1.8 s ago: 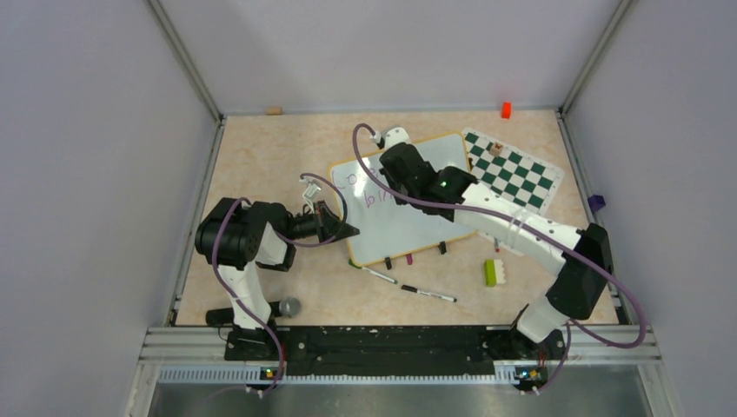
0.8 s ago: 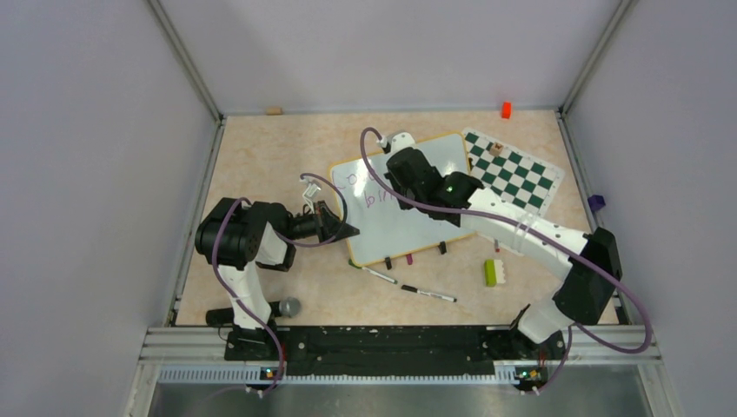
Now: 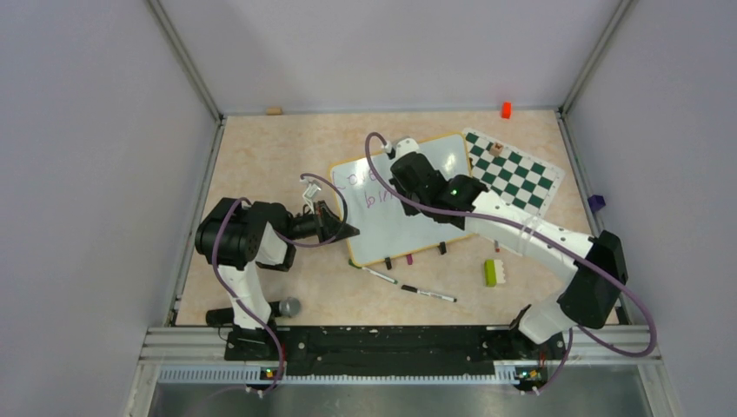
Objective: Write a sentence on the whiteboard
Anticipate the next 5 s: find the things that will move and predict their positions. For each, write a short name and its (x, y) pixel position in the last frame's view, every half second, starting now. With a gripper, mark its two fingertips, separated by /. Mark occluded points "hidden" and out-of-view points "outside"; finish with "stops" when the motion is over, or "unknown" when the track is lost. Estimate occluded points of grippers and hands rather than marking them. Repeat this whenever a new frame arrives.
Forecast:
robot's right gripper: (408, 198)/(410, 197) (420, 193)/(422, 192) (424, 201)/(427, 200) (416, 200)/(418, 200) (411, 192)/(414, 192) stops

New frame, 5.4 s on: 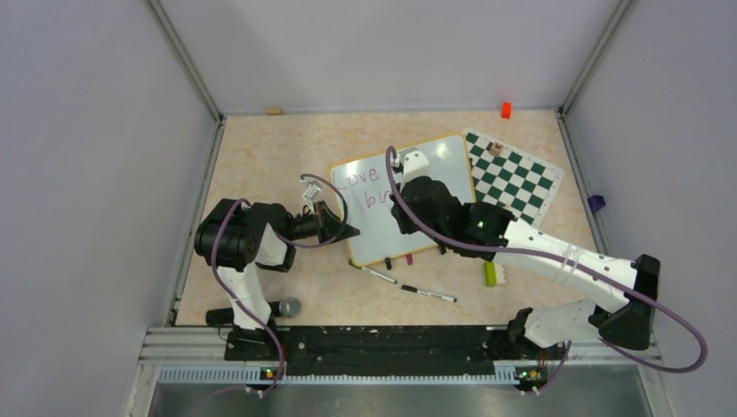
robot's right gripper: (396, 208)/(398, 207) (390, 220)/(393, 219) (394, 219)/(396, 218) (397, 219)/(400, 219) (381, 227)/(383, 226) (383, 224)/(385, 223) (385, 222)/(387, 221) (388, 219)/(390, 218) (388, 218)/(391, 218) (388, 224)/(390, 223) (390, 227)/(392, 226)

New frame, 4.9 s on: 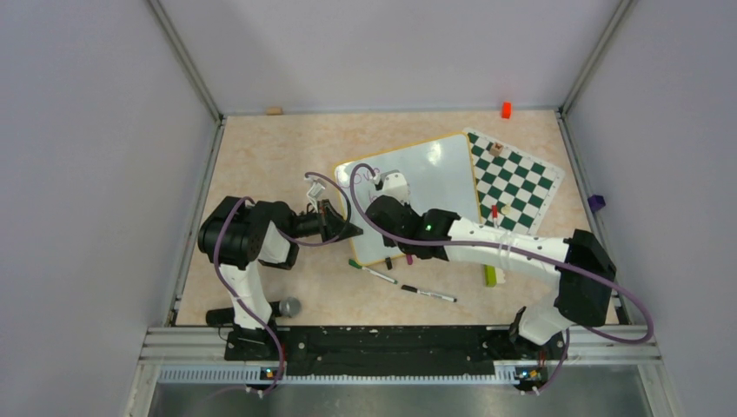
robot's right gripper: (390, 227)/(392, 226) (391, 223)/(393, 222) (391, 220)/(393, 219) (389, 216)/(391, 215) (388, 218)/(391, 217) (390, 227)/(392, 226) (392, 223)/(394, 222) (391, 215)/(393, 214) (391, 216)/(394, 216) (398, 225)/(401, 224) (404, 214)/(406, 214)

